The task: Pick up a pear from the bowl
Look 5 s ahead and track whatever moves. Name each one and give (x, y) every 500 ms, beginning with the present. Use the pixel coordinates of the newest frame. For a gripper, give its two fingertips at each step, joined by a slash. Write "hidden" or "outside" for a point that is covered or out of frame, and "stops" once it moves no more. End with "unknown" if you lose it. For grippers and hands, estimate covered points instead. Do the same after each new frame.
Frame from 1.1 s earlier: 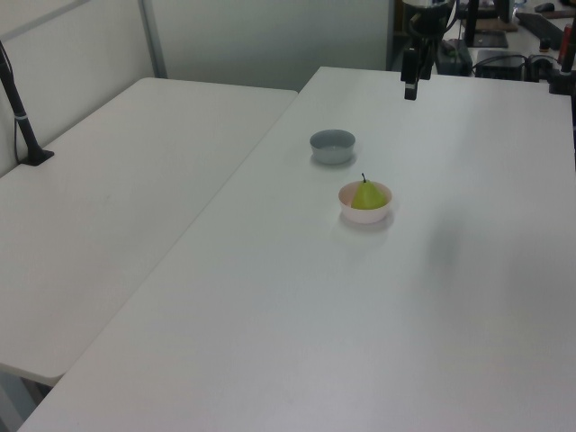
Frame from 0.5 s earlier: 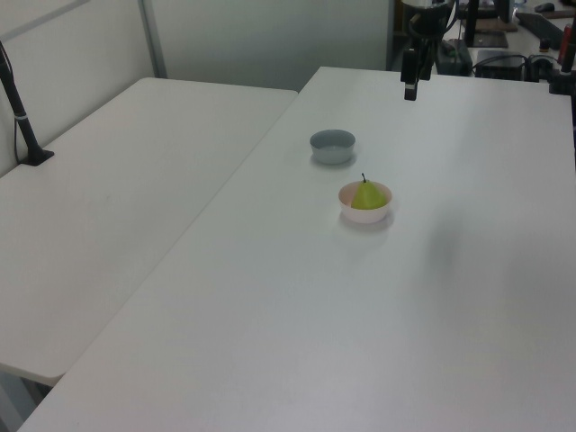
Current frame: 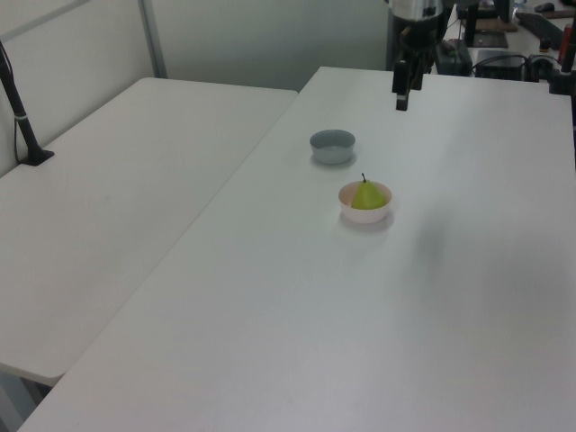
green pear: (368, 198) (368, 198) (368, 198) (368, 198) (368, 198) (368, 197) (369, 188) (377, 150) (393, 98) (395, 108) (382, 137)
gripper: (416, 91)/(402, 110) (389, 128)/(386, 149) (378, 157)/(377, 179) (372, 179)/(371, 201) (369, 185)/(369, 207) (369, 190)/(368, 208) (367, 186)/(366, 204) (380, 146)/(377, 163) (398, 88)/(390, 103) (403, 100)/(396, 114) (384, 136)/(377, 150)

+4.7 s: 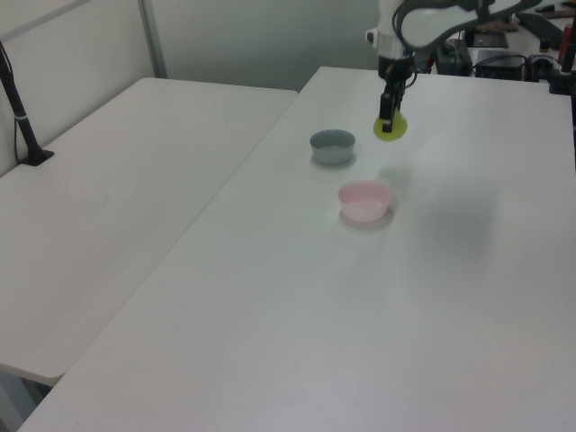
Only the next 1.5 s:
green pear: (390, 123) (376, 150) (373, 155) (373, 155)
gripper: (395, 118)/(387, 132) (380, 142)/(372, 157) (380, 135)/(372, 153) (387, 108)/(375, 127)

